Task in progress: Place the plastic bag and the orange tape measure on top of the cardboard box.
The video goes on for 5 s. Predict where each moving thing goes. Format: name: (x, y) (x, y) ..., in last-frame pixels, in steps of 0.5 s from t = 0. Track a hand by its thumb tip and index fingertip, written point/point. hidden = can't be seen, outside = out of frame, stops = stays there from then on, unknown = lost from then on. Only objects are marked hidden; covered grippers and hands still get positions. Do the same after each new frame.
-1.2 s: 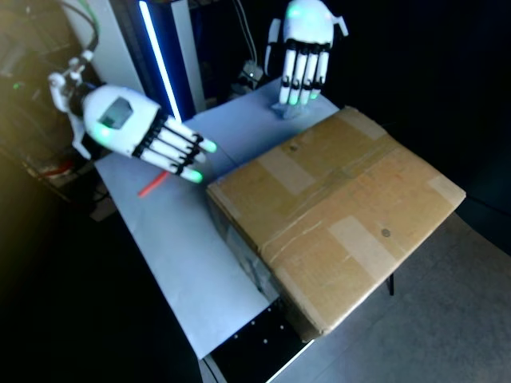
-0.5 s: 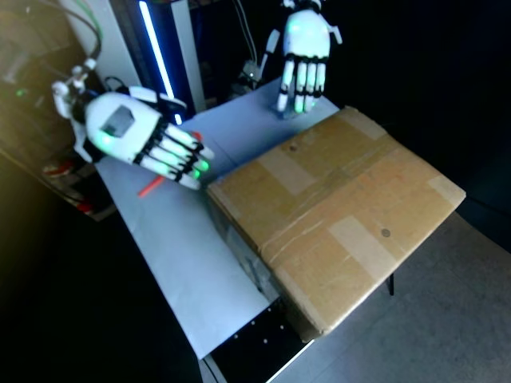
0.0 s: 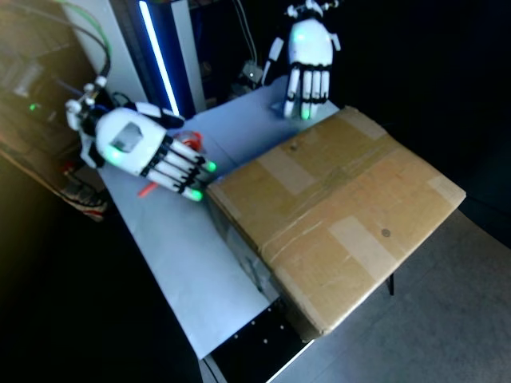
orange tape measure: (185, 148) (188, 149) (191, 151) (192, 144) (193, 130) (198, 109) (207, 91) (222, 94) (253, 115) (284, 146) (300, 181)
small white plastic bag: (292, 108) (294, 109) (301, 111) (307, 108) (315, 97) (328, 78) (342, 62) (357, 65) (374, 86) (381, 116) (378, 138)
white paper sheet: (216, 199) (217, 201) (216, 199) (210, 189) (208, 185) stops
left robot hand: (184, 122)/(215, 168) (184, 140)/(212, 179) (190, 144)/(209, 168) (191, 138)/(210, 160) (193, 122)/(212, 146) (200, 98)/(219, 127) (211, 76)/(228, 110) (228, 76)/(248, 109) (263, 93)/(294, 127) (294, 120)/(322, 154) (309, 151)/(331, 182)
right robot hand: (263, 85)/(287, 117) (264, 91)/(287, 124) (284, 99)/(288, 125) (290, 103)/(292, 113) (295, 91)/(297, 104) (304, 70)/(307, 85) (312, 51)/(318, 64) (325, 53)/(331, 65) (343, 82)/(349, 92) (350, 121)/(357, 129) (347, 146)/(354, 151)

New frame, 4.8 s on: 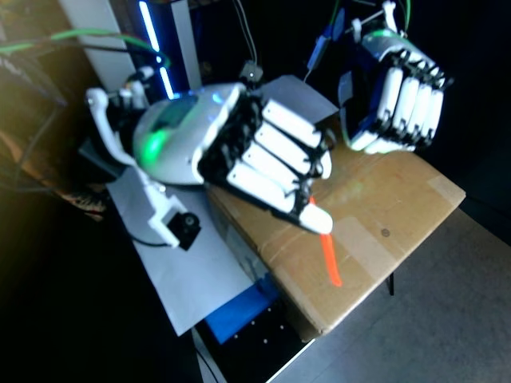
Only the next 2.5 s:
orange tape measure: (295, 168) (308, 201) (302, 237) stops
small white plastic bag: (379, 134) (377, 144) (351, 152) (343, 153) stops
left robot hand: (304, 141)/(325, 176) (317, 166)/(339, 191) (319, 162)/(345, 182) (316, 114)/(360, 133) (243, 85)/(284, 30) (196, 83)/(172, 0)
right robot hand: (347, 143)/(354, 148) (347, 150)/(354, 157) (339, 146)/(357, 155) (363, 128)/(402, 152) (352, 74)/(415, 4) outside

